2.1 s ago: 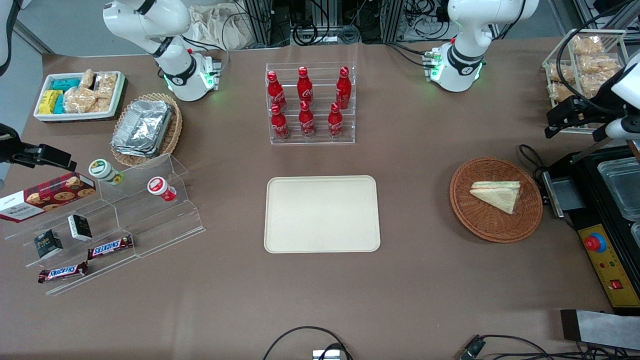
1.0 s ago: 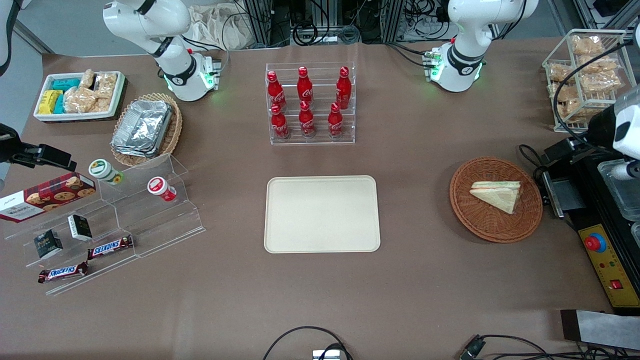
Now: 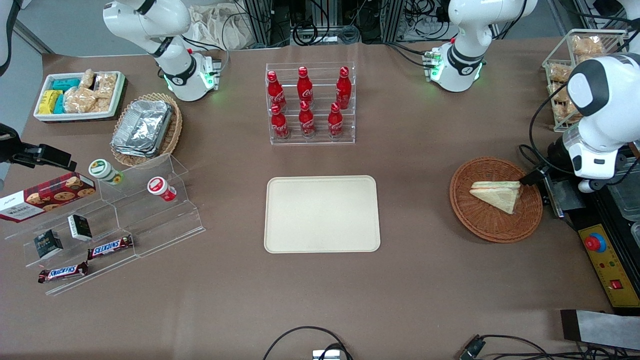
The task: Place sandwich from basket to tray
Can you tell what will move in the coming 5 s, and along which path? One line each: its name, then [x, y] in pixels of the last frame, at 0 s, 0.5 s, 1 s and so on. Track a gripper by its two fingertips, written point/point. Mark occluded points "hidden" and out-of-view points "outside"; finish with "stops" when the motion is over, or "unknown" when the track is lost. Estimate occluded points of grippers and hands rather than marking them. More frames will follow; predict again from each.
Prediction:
triangular sandwich: [498, 195] [498, 195] [498, 195] [498, 195] [497, 195] [496, 195] [495, 196] [495, 193] [496, 189] [486, 187] [456, 185]
gripper: [523, 182]/[542, 163] [514, 184]/[529, 166] [509, 190]/[520, 172] [509, 196]/[518, 177] [508, 199]/[515, 180] [506, 198]/[510, 186] [506, 195]/[508, 191] [508, 192]/[511, 188] [502, 185]/[507, 184] [488, 182]/[496, 182] [457, 177]/[465, 177]

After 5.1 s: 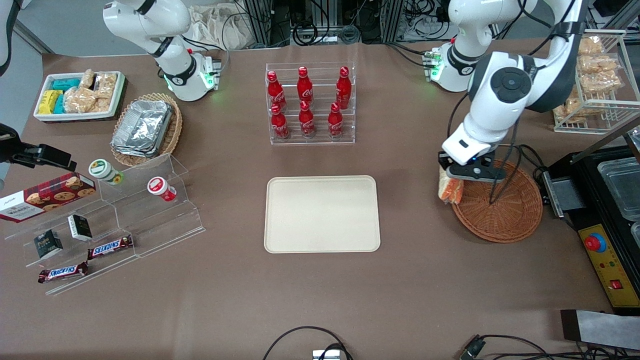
triangular sandwich: [450, 185] [420, 186] [401, 193] [382, 200] [365, 206] [360, 208] [357, 209] [354, 208] [351, 207] [354, 203] [354, 202]
gripper: [451, 175]/[459, 176] [420, 175]/[428, 176] [394, 183]/[402, 184] [378, 188]/[386, 189] [364, 197]/[372, 197] [359, 202]/[367, 202] [357, 203]/[365, 203] [350, 200]/[358, 201] [350, 202]/[360, 202] [345, 205]/[367, 206] [351, 214]/[375, 212]

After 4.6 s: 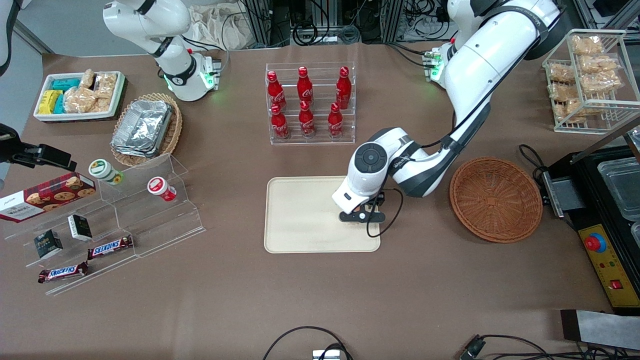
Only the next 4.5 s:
gripper: [346, 206]/[369, 206] [352, 216]/[376, 213] [389, 233]/[415, 224] [407, 235]/[433, 224] [449, 225]/[482, 212] [479, 213]/[515, 203] [515, 187]/[555, 181] [543, 155]/[587, 153] [552, 133]/[598, 132] [555, 126]/[601, 125]

